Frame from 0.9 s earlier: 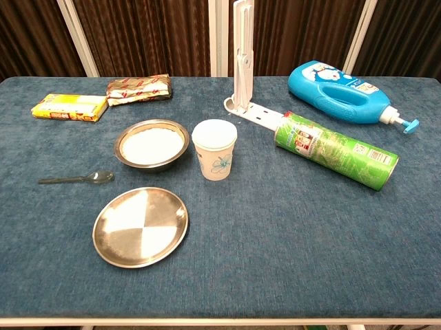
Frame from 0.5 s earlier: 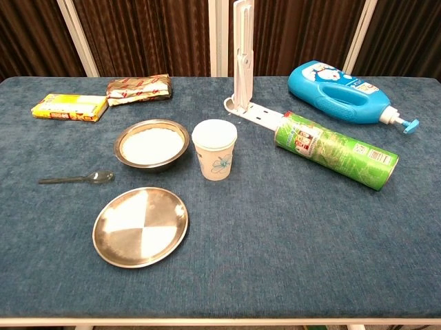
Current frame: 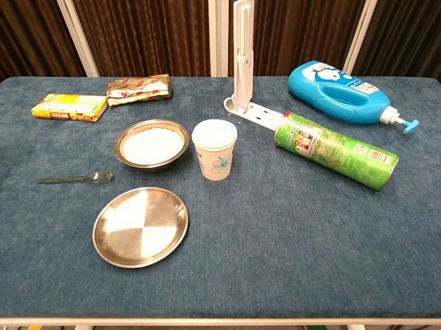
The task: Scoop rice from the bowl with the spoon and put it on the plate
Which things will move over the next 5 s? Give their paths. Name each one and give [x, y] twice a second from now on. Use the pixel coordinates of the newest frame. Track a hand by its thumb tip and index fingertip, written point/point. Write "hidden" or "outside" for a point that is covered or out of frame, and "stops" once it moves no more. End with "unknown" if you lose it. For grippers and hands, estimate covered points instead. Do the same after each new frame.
clear plastic spoon: [80, 179] [80, 179] [80, 179] [80, 179] [81, 177] [67, 159] [85, 117] [125, 120] [134, 135] [134, 134] [130, 126]
five-fingered robot hand: outside [35, 161]/[49, 138] [54, 178]/[61, 166] [56, 185]/[62, 175] [56, 184]/[59, 176] [41, 159]/[45, 152] [61, 110]/[66, 103] [104, 103]/[109, 97] [114, 120]/[120, 114] [112, 123]/[116, 116] [107, 124]/[110, 117]

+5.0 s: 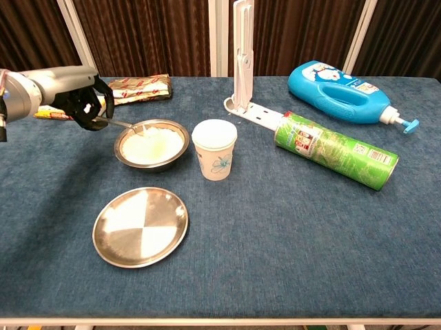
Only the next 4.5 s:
clear plastic spoon: [130, 126] [141, 106] [175, 105] [189, 109] [189, 102] [189, 102] [175, 96] [145, 179] [134, 221] [132, 232]
five-fingered robot hand: [107, 124]/[110, 117] [116, 102]/[119, 96] [151, 96]/[154, 89] [167, 89]/[172, 82] [165, 78]/[173, 70] [166, 78]/[173, 70] [146, 83]/[152, 74] [119, 165]/[125, 157] [109, 195]/[132, 167] outside

